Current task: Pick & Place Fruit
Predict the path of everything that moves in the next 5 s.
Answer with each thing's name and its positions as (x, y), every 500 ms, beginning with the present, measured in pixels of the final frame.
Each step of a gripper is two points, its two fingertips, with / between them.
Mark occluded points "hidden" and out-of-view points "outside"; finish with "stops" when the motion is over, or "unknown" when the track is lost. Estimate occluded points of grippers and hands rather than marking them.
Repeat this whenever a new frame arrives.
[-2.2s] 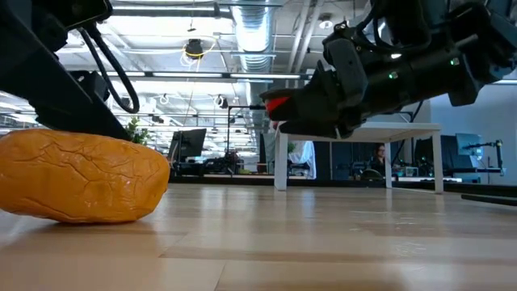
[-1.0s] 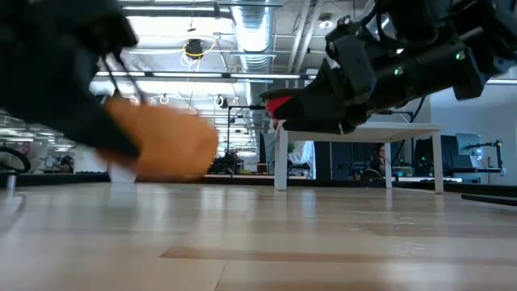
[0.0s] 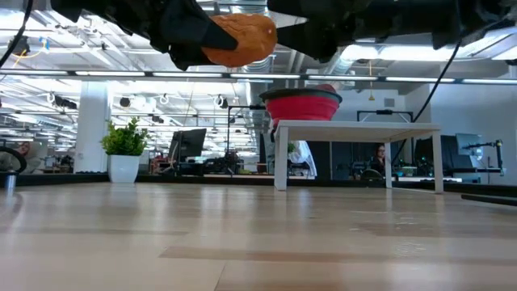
orange-brown bread loaf: (238, 40) (249, 58) (260, 77) (271, 96) (275, 81) (280, 65) (284, 50) (290, 72) (291, 81) stops
robot's left gripper: (237, 61)/(236, 47) (239, 56)/(238, 42) (244, 47)/(244, 29) (245, 50)/(245, 27) (243, 54)/(243, 30) (238, 65)/(237, 44) (239, 64)/(240, 42) stops
robot's right gripper: (269, 5)/(268, 35) (255, 15)/(254, 40) (255, 22)/(254, 37) (278, 84)/(278, 97) (331, 119)/(314, 129) outside/(315, 10) (280, 46)/(293, 52) (287, 68)/(301, 73) (284, 82)/(300, 85) (285, 73)/(305, 76) (292, 48)/(309, 51)

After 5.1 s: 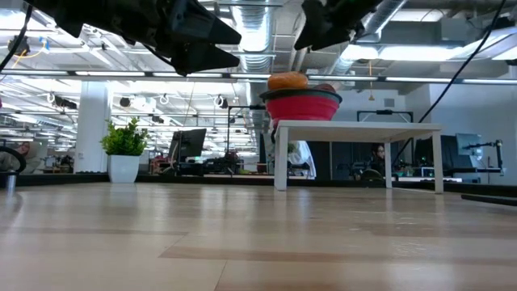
black tongs: (507, 200) (507, 200) (507, 200) (507, 200) (507, 200) (509, 175) (485, 133) (388, 42) (404, 47) (391, 86) (383, 111)
robot's right gripper: (295, 46)/(311, 48) (401, 45)/(401, 64) outside outside outside outside (500, 134)/(511, 135) (373, 40)/(382, 43) (396, 59)/(406, 60) (380, 93)/(389, 94) (371, 122)/(380, 122)

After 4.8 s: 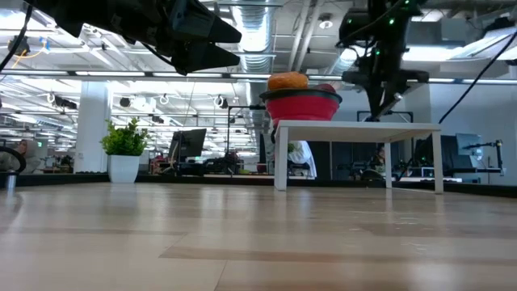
black tongs: (383, 109) (384, 113) (385, 118) (386, 121) stops
robot's left gripper: (240, 61)/(241, 39) (240, 60)/(241, 39) (240, 60)/(241, 39) (240, 61)/(241, 39) (240, 61)/(241, 39) (241, 60)/(242, 38) (240, 60)/(242, 38) (210, 43)/(206, 31) (149, 29)/(149, 28) (125, 35)/(125, 35) (124, 61)/(124, 61)
robot's right gripper: (373, 115)/(381, 114) (371, 128)/(379, 127) (370, 128)/(381, 127) (378, 110)/(390, 107) (415, 29)/(410, 38) outside/(437, 3) outside outside (465, 5)/(449, 16) (464, 15)/(448, 26) (464, 17)/(448, 28)

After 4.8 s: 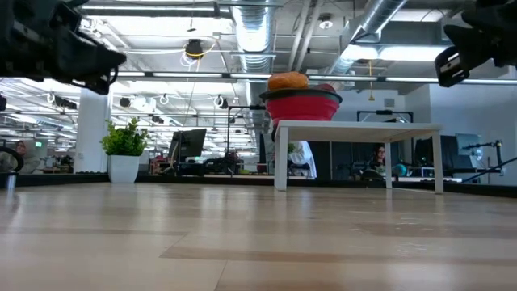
robot's left gripper: (126, 62)/(126, 62) (128, 65)/(128, 65) (134, 70)/(134, 70) (137, 82)/(137, 82) (138, 92)/(138, 92) (139, 93)/(138, 92) (139, 92)/(139, 91) (140, 90)/(139, 90) stops
robot's right gripper: (464, 17)/(449, 28) (464, 20)/(449, 31) (464, 23)/(449, 34) (464, 22)/(448, 33) (431, 42)/(423, 49) (432, 56)/(431, 56) (422, 63)/(422, 63) (418, 66)/(418, 66) stops

